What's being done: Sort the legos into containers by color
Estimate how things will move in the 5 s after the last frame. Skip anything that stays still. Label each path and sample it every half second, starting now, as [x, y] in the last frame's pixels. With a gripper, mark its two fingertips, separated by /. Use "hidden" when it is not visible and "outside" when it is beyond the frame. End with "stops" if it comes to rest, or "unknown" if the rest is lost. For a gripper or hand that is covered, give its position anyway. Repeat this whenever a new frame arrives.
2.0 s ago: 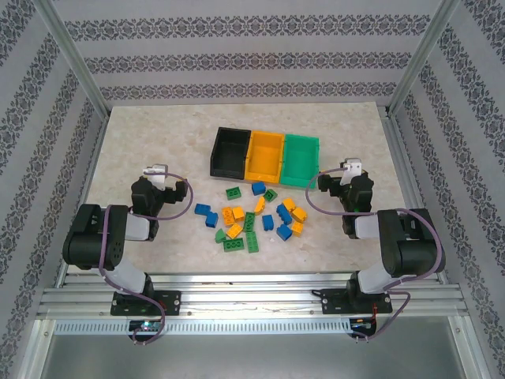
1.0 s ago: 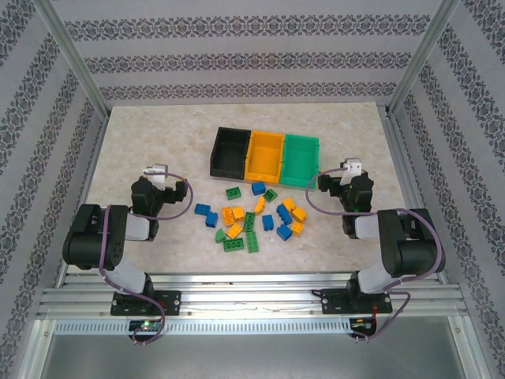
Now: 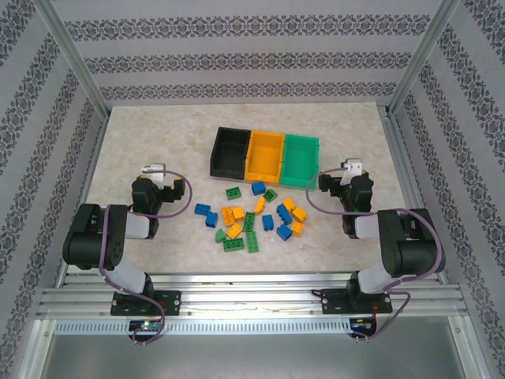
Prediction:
green 2x3 brick: [234, 193] [234, 193] [234, 193] [234, 193] [234, 193] [234, 193] hidden hidden hidden [263, 165] [265, 166]
robot's left gripper: [152, 176]/[178, 177] [151, 176]/[178, 177] [139, 162]/[167, 161] [147, 172]/[173, 166] [186, 190]/[208, 187] [216, 191]/[239, 194] [223, 193]/[244, 197] [225, 193]/[238, 196] [228, 172]/[241, 174] [246, 151]/[266, 155] [240, 175]/[259, 182]
robot's right gripper: [326, 170]/[353, 170] [327, 170]/[354, 170] [335, 162]/[363, 165] [308, 167]/[331, 170] [287, 180]/[312, 178] [289, 178]/[314, 177] [289, 178]/[314, 177] [289, 178]/[314, 177] [289, 178]/[314, 177] [289, 178]/[315, 177] [302, 178]/[327, 181]

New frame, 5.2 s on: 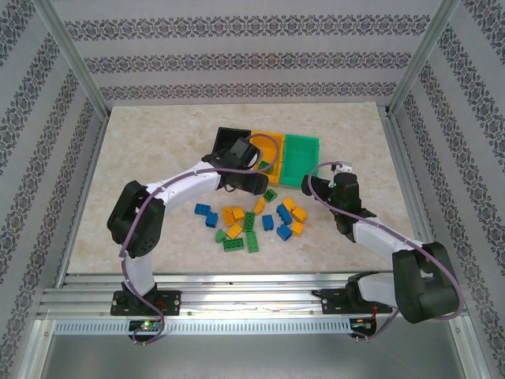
yellow curved brick: [260, 205] [260, 205] [260, 205] [260, 205] [260, 205] [260, 205] [260, 205] [260, 205] [260, 205] hidden [226, 159]
robot's left gripper: [243, 180]/[261, 185] [248, 186]/[268, 189] [247, 187]/[265, 186] [252, 188]/[261, 188] [277, 153]/[287, 154] [283, 156]/[301, 159] [247, 186]/[265, 191] [259, 197]/[272, 201] [254, 201]/[266, 206] [252, 202]/[258, 204] [224, 162]/[231, 162]

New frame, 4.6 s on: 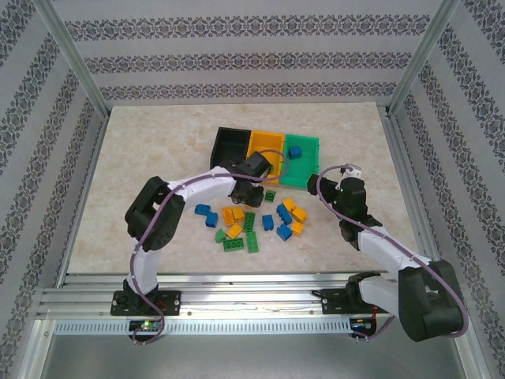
small green square brick: [270, 196] [270, 196] [270, 196] hidden hidden hidden hidden hidden hidden hidden [271, 152]
robot's left gripper: [250, 199]/[255, 201] [220, 152]/[232, 153] [217, 170]/[231, 171] [210, 190]/[223, 191] [213, 194]/[225, 196] stops
robot's right gripper: [315, 176]/[338, 184] [315, 176]/[338, 184] [290, 181]/[313, 184] [261, 191]/[280, 189] [261, 193]/[279, 191] [261, 197]/[275, 193] [266, 198]/[275, 196] [257, 175]/[266, 173] [253, 164]/[273, 160] [247, 205]/[264, 200] [243, 219]/[258, 216]

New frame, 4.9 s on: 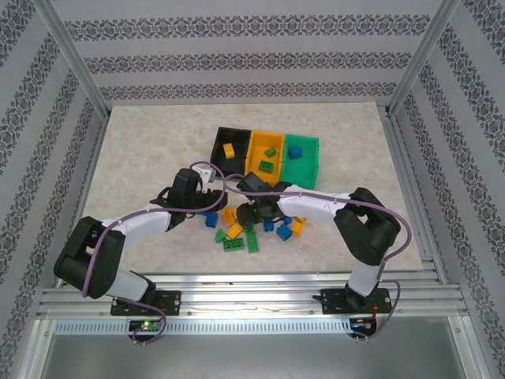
long green brick: [249, 222] [255, 197] [261, 172] [267, 148] [268, 152] [268, 157] [269, 161] [269, 161] hidden hidden [269, 161]
yellow square brick: [238, 213] [238, 213] [238, 213] [238, 213] hidden hidden hidden hidden hidden [238, 144] [238, 144]
robot's left gripper: [213, 194]/[225, 196] [213, 194]/[225, 196] [213, 194]/[225, 196] [210, 193]/[222, 195] [210, 193]/[222, 195] [208, 194]/[221, 195] [196, 194]/[209, 194] [196, 194]/[209, 193] [198, 194]/[210, 194] [201, 194]/[212, 194] [202, 190]/[213, 190]
robot's right gripper: [244, 218]/[258, 215] [245, 223]/[256, 220] [253, 194]/[262, 193] [261, 143]/[274, 144] [255, 161]/[270, 160] [244, 193]/[260, 189] [230, 215]/[245, 210] [235, 211]/[244, 208] [223, 148]/[238, 145] [239, 175]/[255, 172] [272, 178]/[288, 175]

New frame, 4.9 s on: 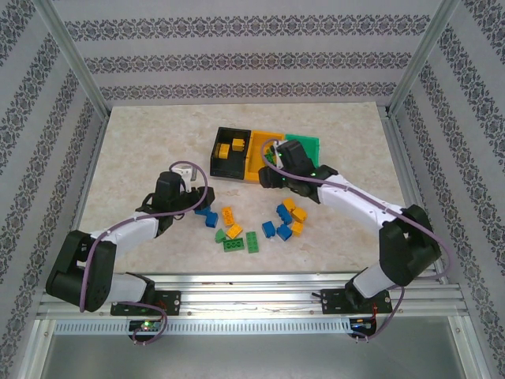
long yellow brick: [228, 216] [228, 216] [228, 216] [228, 216] [228, 216] [228, 211] [227, 196] [225, 159] hidden [227, 161] hidden
robot's left gripper: [201, 191]/[212, 191] [220, 200]/[233, 201] [219, 216]/[234, 216] [222, 215]/[237, 215] [221, 214]/[235, 215] [221, 212]/[234, 214] [223, 211]/[230, 212] [218, 149]/[228, 149] [218, 173]/[234, 175] [231, 215]/[244, 223] [232, 227]/[242, 234]
robot's right gripper: [263, 175]/[280, 172] [277, 191]/[293, 188] [278, 192]/[294, 189] [277, 192]/[293, 189] [277, 192]/[293, 189] [277, 192]/[294, 189] [278, 192]/[294, 189] [277, 191]/[293, 188] [277, 191]/[293, 188] [281, 190]/[297, 188] [282, 189]/[297, 188]

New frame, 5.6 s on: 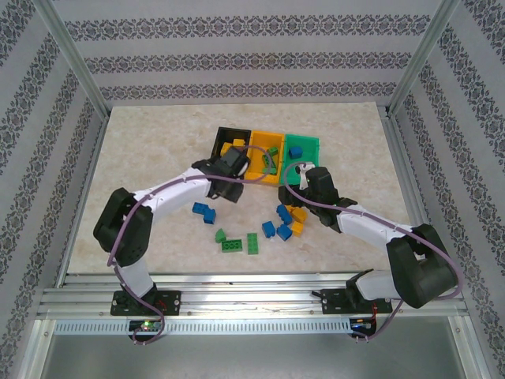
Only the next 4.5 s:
yellow rectangular brick: [289, 205] hidden hidden hidden hidden hidden hidden hidden [232, 152] [231, 156]
robot's left gripper: [228, 188]/[234, 192] [223, 136]/[236, 139] [216, 155]/[232, 159] [205, 178]/[221, 182] [201, 183]/[217, 187] [195, 182]/[211, 184] [192, 181]/[208, 182] [187, 181]/[203, 181] [182, 183]/[197, 183] [183, 183]/[199, 183]
robot's right gripper: [282, 189]/[297, 188] [282, 189]/[297, 187] [282, 188]/[297, 187] [284, 199]/[300, 198] [284, 204]/[300, 203] [283, 201]/[295, 200] [286, 205]/[297, 204] [263, 186]/[271, 184] [226, 141]/[238, 138] [261, 186]/[275, 183]

